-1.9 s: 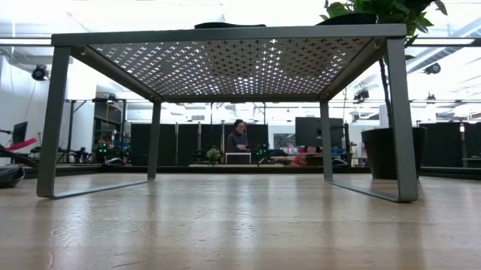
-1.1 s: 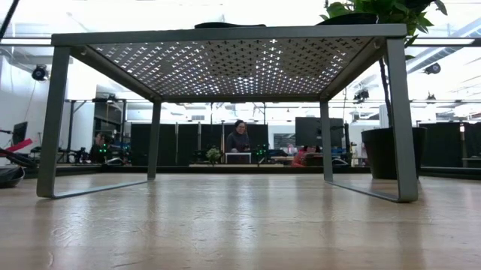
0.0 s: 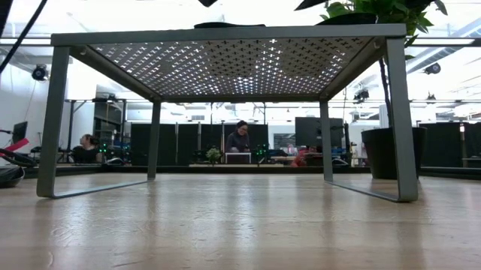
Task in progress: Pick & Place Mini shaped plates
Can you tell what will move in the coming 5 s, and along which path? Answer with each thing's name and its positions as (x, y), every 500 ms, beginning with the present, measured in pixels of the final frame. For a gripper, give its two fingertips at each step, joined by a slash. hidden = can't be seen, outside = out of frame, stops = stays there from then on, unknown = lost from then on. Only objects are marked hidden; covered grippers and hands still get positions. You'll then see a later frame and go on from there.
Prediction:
black robot gripper: (207, 7)/(295, 10) (205, 11)/(291, 21) (209, 18)/(305, 24) (208, 24)/(310, 26) (203, 27)/(301, 28) outside outside outside outside outside outside

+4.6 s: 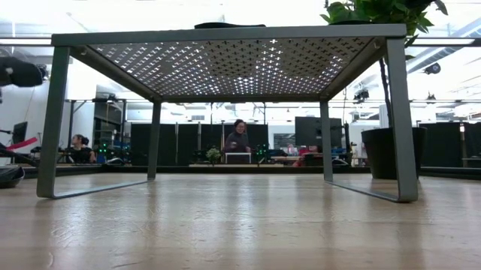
dark mini plate: (8, 177) (8, 177) (8, 177) (8, 177) (8, 171) (4, 138) (8, 52) hidden hidden hidden hidden

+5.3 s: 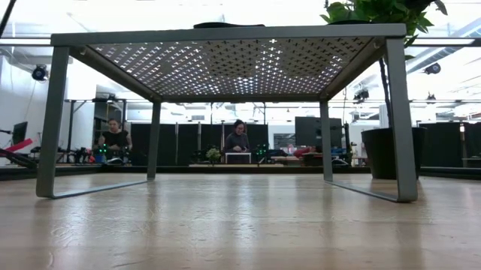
dark mini plate: hidden hidden (318, 5) (320, 7) (321, 9) (333, 13) (351, 17) stops

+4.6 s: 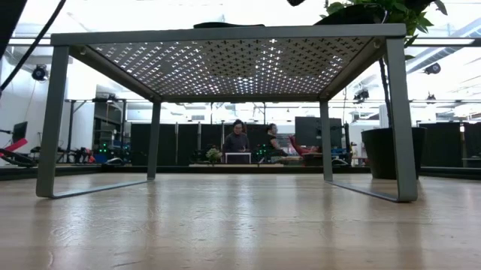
black robot gripper: outside (288, 22)/(353, 18) (281, 25)/(344, 24) outside outside outside outside outside outside outside outside

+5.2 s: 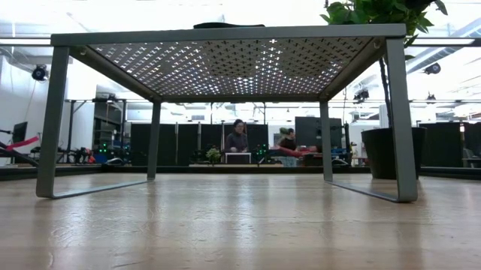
black robot gripper: outside outside outside (224, 24)/(238, 24) (219, 27)/(238, 27) (211, 31)/(235, 30) (214, 30)/(239, 29) (218, 29)/(243, 29) outside outside outside

